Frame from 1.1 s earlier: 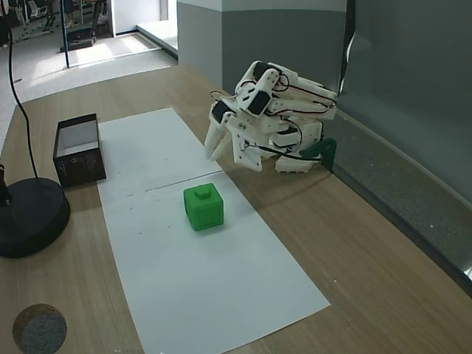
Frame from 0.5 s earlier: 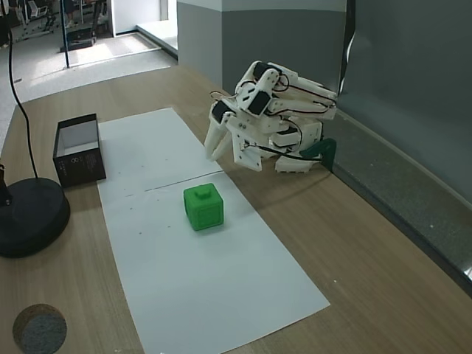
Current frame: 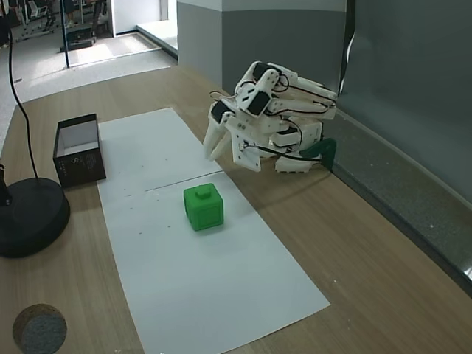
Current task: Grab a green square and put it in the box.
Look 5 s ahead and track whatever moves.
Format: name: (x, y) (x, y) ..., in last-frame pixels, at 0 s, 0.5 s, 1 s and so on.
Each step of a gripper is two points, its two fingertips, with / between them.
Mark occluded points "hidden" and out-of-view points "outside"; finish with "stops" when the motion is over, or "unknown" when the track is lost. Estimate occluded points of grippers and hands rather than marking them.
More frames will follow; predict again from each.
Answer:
green cube: (204, 206) (204, 206) (204, 206) (204, 206) (204, 206) (203, 206) (202, 205) (202, 203) (175, 183) (131, 149) (86, 116)
gripper: (209, 160)/(209, 160) (191, 138)/(174, 121) (225, 145)/(200, 148) (231, 178)/(210, 201) (224, 179)/(194, 205) (223, 181)/(194, 207) (222, 190)/(193, 219) (219, 196)/(194, 222) (212, 195)/(200, 206) (119, 108)/(100, 102) (89, 117)/(74, 109)

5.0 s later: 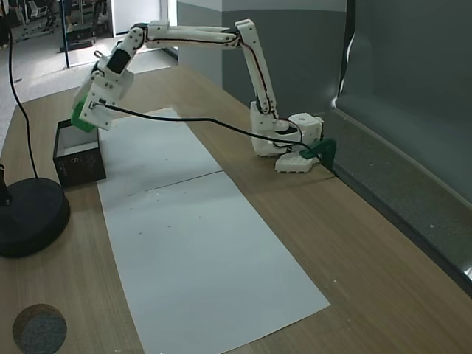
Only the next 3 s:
green cube: (86, 116) (81, 136) (77, 151) (76, 155) stops
gripper: (89, 117)/(74, 109) (84, 130)/(70, 122) (93, 103)/(78, 94) (168, 26)/(168, 26) (204, 56)/(204, 56) (176, 127)/(176, 127) (203, 162)/(203, 162)

